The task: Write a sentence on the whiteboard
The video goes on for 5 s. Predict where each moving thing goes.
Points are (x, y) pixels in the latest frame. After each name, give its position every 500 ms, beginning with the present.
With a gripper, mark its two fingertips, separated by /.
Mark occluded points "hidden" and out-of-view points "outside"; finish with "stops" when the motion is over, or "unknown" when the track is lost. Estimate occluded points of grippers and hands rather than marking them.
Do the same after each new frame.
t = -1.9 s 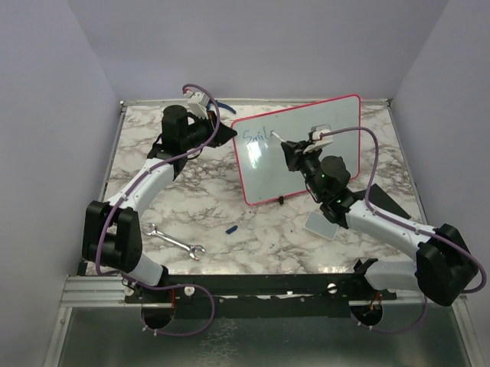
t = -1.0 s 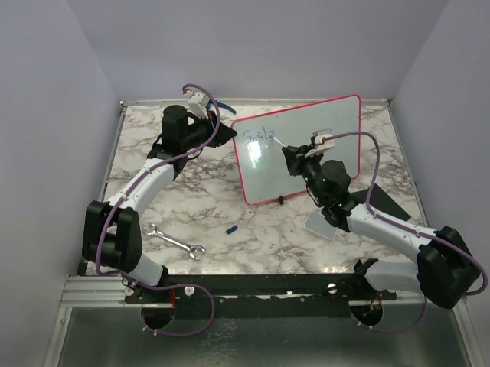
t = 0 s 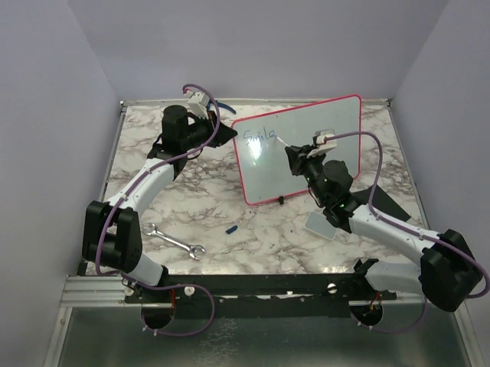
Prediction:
white marker pen: (286, 146) (292, 147) (291, 147) (290, 147) (291, 145) (291, 143) (291, 142) (290, 142) (290, 143) (297, 142) (309, 137)
robot's right gripper: (289, 146)/(290, 145) (294, 146)/(296, 146) (293, 148)/(294, 148) (292, 145)/(293, 145) (291, 142)/(292, 142) (293, 142)/(294, 141) (293, 142)/(294, 141) (293, 142)/(294, 142) (292, 143)/(293, 143) (300, 141)/(301, 141) (310, 138)/(312, 138)

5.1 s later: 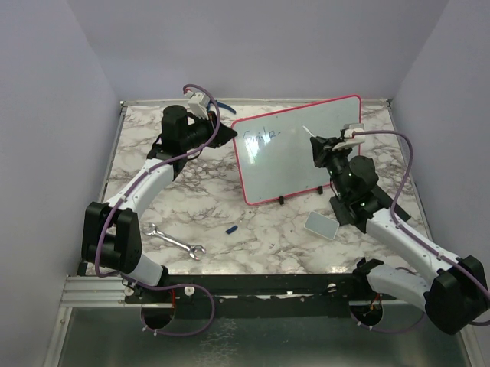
white marker pen: (312, 136) (305, 139) (300, 140) (297, 138) (295, 136) (296, 138) (298, 140) (298, 141) (298, 141) (301, 137) (301, 134)
robot's right gripper: (313, 137)/(314, 137) (306, 138)/(307, 138) (300, 141)/(302, 141) (299, 137)/(301, 137) (297, 137)/(298, 136) (297, 139)/(299, 139) (301, 140)/(303, 140) (300, 142)/(301, 141) (300, 144)/(301, 144) (304, 139)/(305, 139) (302, 130)/(304, 130)

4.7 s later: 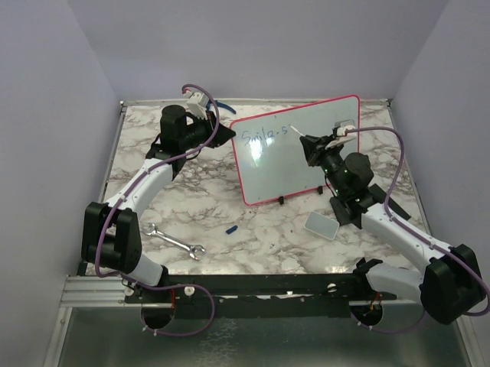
robot's right gripper: (303, 136)/(305, 135) (302, 130)/(303, 130) (303, 133)/(304, 132) (304, 144)/(305, 144) (304, 145)/(305, 144) (303, 140)/(305, 140) (306, 139)/(307, 139) (306, 143)/(308, 143) (306, 143)/(308, 143) (307, 145)/(309, 144) (310, 145)/(312, 145)

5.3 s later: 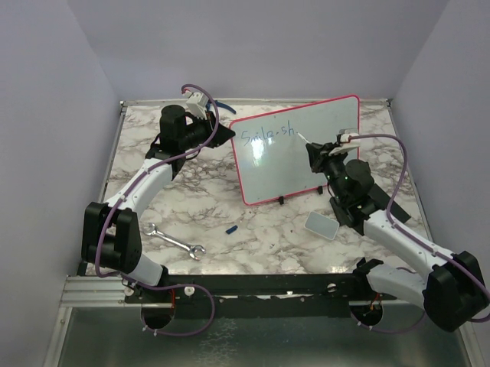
robot's right gripper: (310, 143)/(312, 142) (308, 138)/(310, 138) (309, 138)/(311, 137) (310, 143)/(311, 143) (311, 139)/(312, 139) (308, 135)/(309, 135) (307, 134)/(309, 133) (314, 132)/(316, 132) (315, 136)/(316, 136) stops

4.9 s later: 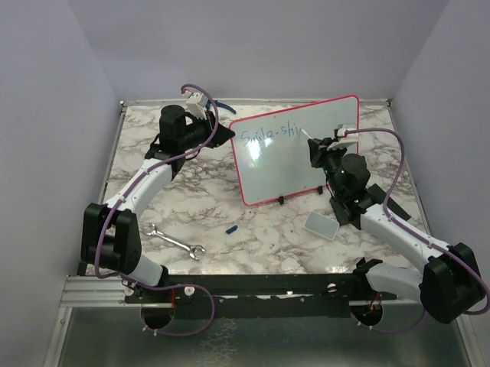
white marker pen: (310, 138) (310, 144) (310, 141) (310, 138) (311, 140) (312, 143) (314, 144) (325, 136) (322, 137) (318, 138) (316, 138)
robot's right gripper: (312, 138)/(313, 138) (312, 144)/(314, 144) (312, 142)/(313, 142) (312, 138)/(314, 138) (314, 138)/(316, 138) (315, 143)/(316, 143) (316, 144)/(317, 144) (326, 137)/(328, 136) (318, 138)/(320, 138) stops

